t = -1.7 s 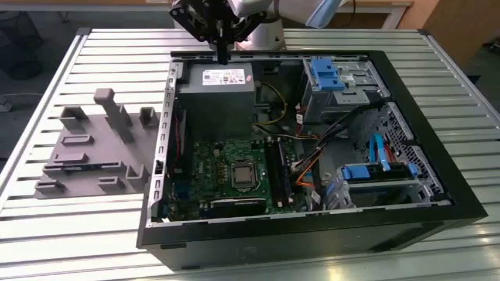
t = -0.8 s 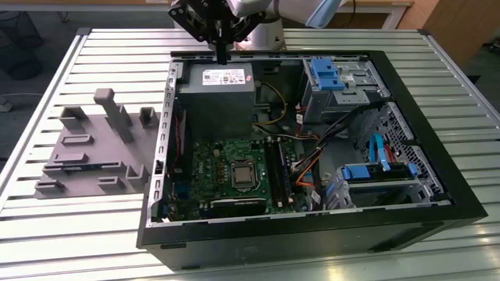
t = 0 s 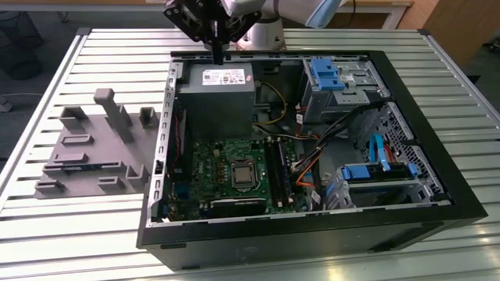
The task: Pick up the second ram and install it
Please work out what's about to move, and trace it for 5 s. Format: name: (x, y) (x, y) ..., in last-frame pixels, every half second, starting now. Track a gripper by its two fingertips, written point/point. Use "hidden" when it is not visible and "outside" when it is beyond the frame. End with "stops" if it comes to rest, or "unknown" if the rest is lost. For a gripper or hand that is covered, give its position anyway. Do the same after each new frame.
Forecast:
gripper: (219, 71)/(219, 71) (218, 71)/(218, 71) (217, 71)/(216, 71) (215, 71)/(215, 71) (214, 71)/(213, 71) (212, 71)/(212, 71) (211, 71)/(211, 71) stops

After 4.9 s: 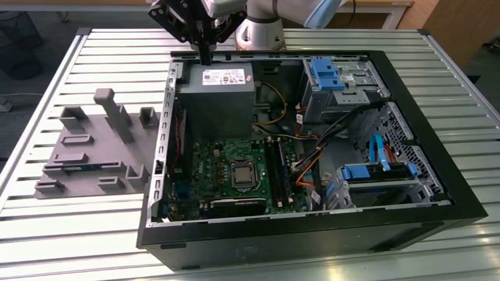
gripper: (207, 72)/(207, 72) (207, 72)/(206, 72) (206, 72)/(205, 72) (205, 72)/(204, 72) (204, 72)/(203, 72) (202, 72)/(202, 72) (201, 72)/(201, 72) (199, 72)/(199, 72) (198, 72)/(197, 72) (196, 72)/(195, 72) (194, 72)/(193, 72)

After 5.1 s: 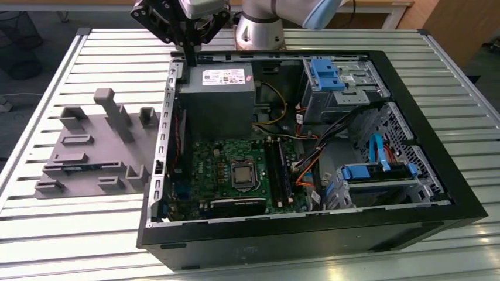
gripper: (193, 73)/(193, 73) (190, 73)/(190, 73) (184, 73)/(183, 73) (178, 75)/(177, 75) (170, 78)/(170, 78) (159, 80)/(159, 80) (152, 82)/(151, 82) (147, 83)/(147, 83) (147, 83)/(147, 83) (146, 83)/(145, 83) (142, 84)/(141, 84)

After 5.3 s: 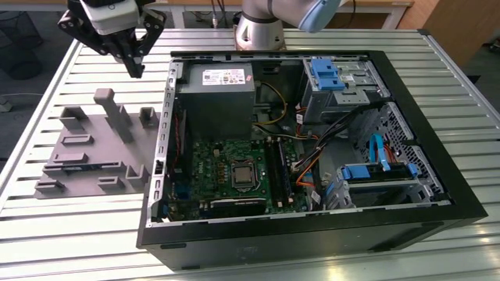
gripper: (139, 85)/(139, 84) (133, 85)/(133, 85) (127, 85)/(126, 85) (126, 85)/(126, 85) (117, 86)/(116, 86) (106, 90)/(105, 90) (97, 96)/(97, 96) (88, 99)/(87, 99) (73, 100)/(72, 100) (58, 101)/(58, 101) (49, 101)/(48, 101)

